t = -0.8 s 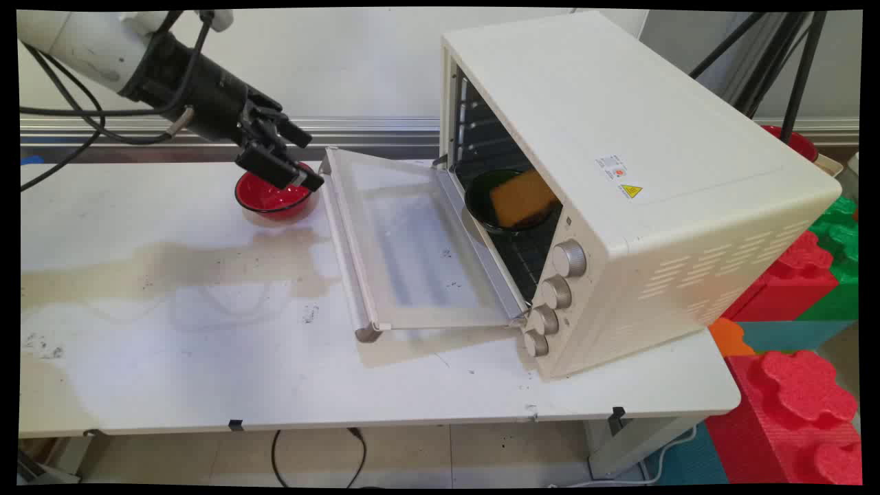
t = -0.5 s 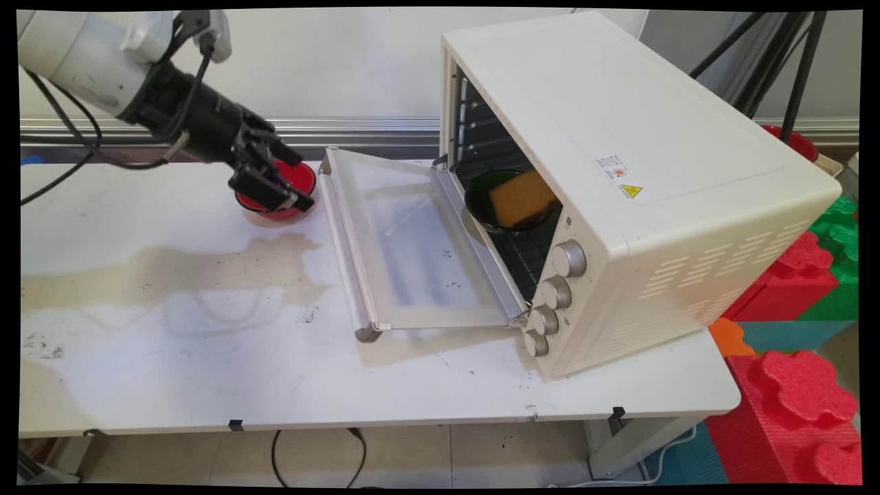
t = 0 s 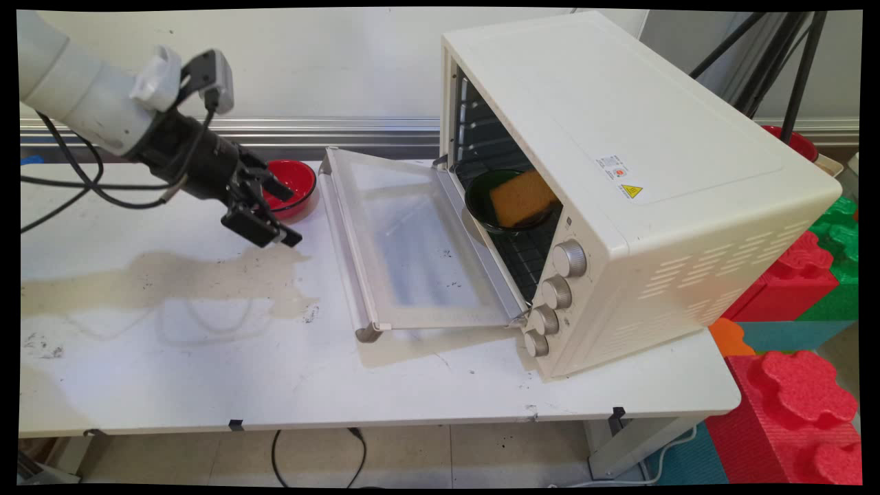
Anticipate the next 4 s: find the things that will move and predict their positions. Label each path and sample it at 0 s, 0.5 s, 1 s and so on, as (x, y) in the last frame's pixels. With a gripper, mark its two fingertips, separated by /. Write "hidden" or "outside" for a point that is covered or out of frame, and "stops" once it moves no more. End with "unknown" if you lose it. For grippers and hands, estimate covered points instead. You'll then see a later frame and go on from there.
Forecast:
glass oven door: (408, 241) (408, 241) (408, 241) (408, 241) (409, 239) (413, 234) (417, 228) (424, 220) (439, 206)
robot gripper: (297, 241)/(289, 195) (300, 264)/(293, 218) (308, 268)/(303, 236) (318, 270)/(315, 253) (327, 269)/(326, 262) (336, 257)/(335, 250) (346, 245)/(344, 238) (360, 226)/(359, 219) (385, 194)/(382, 187)

